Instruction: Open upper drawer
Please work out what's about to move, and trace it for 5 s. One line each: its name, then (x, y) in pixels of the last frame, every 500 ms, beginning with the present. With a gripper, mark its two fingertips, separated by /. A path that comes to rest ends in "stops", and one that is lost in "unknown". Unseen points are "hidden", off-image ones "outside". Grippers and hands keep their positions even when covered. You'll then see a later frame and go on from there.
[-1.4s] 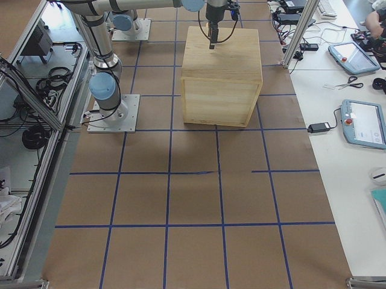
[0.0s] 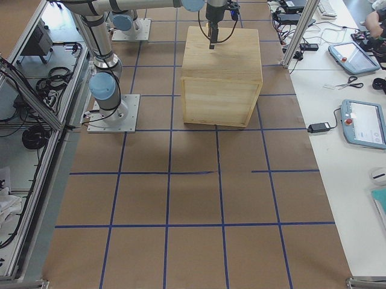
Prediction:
right gripper: (216, 22)/(216, 17) (216, 22)/(216, 18) (217, 24)/(217, 19) (220, 30)/(220, 26) (222, 36)/(222, 31) (222, 39)/(222, 35) (222, 39)/(222, 34) (221, 38)/(221, 34) (221, 37)/(221, 33) (221, 33)/(221, 28) (221, 28)/(221, 24)

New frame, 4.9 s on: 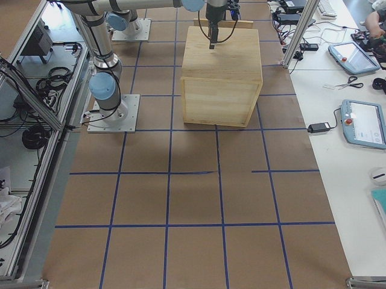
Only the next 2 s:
wooden upper drawer: (223, 45) (223, 39) (223, 37) stops

